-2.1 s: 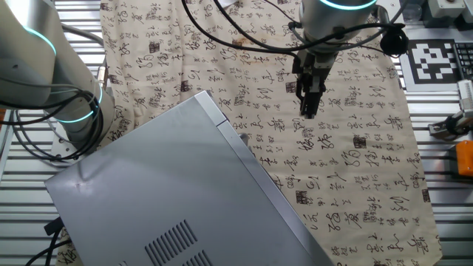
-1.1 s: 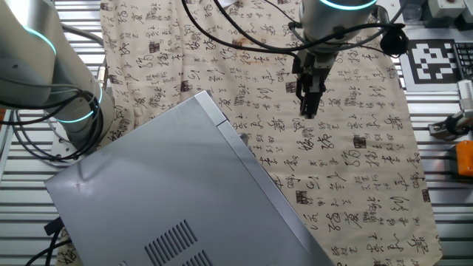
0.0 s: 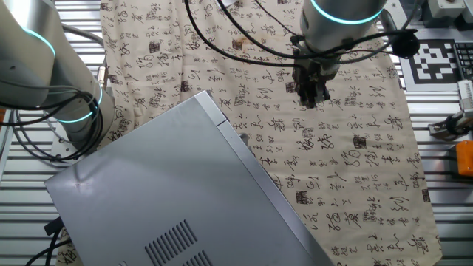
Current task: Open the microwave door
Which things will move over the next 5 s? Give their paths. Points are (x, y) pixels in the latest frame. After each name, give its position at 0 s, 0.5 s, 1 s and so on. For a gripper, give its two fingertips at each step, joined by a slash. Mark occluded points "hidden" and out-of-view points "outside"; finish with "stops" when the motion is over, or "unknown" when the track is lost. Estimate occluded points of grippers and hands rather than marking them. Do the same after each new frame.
gripper: (298, 87)/(304, 104) (301, 97)/(301, 98) (299, 112)/(299, 112) (289, 126)/(291, 130) (275, 129)/(279, 137) (258, 128)/(267, 144) (249, 130)/(258, 146) (244, 134)/(248, 142) (242, 136)/(246, 145) stops

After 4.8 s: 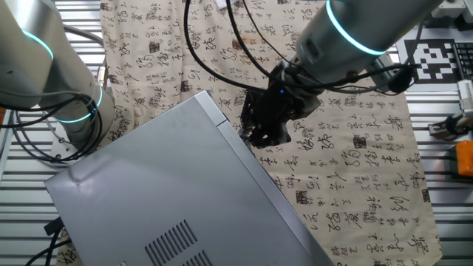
silver microwave door: (277, 197) (278, 197) (278, 197) (279, 197) (285, 194) (290, 192) (296, 190) (302, 189) (307, 188) stops
gripper: (242, 138)/(245, 143) (243, 138)/(245, 143) (244, 138)/(247, 143) (246, 138)/(249, 143) (255, 134)/(257, 140) (272, 131)/(274, 136) (286, 126)/(293, 143) (308, 111)/(325, 146) (328, 105)/(344, 140) (331, 103)/(339, 125) (335, 86)/(336, 88)

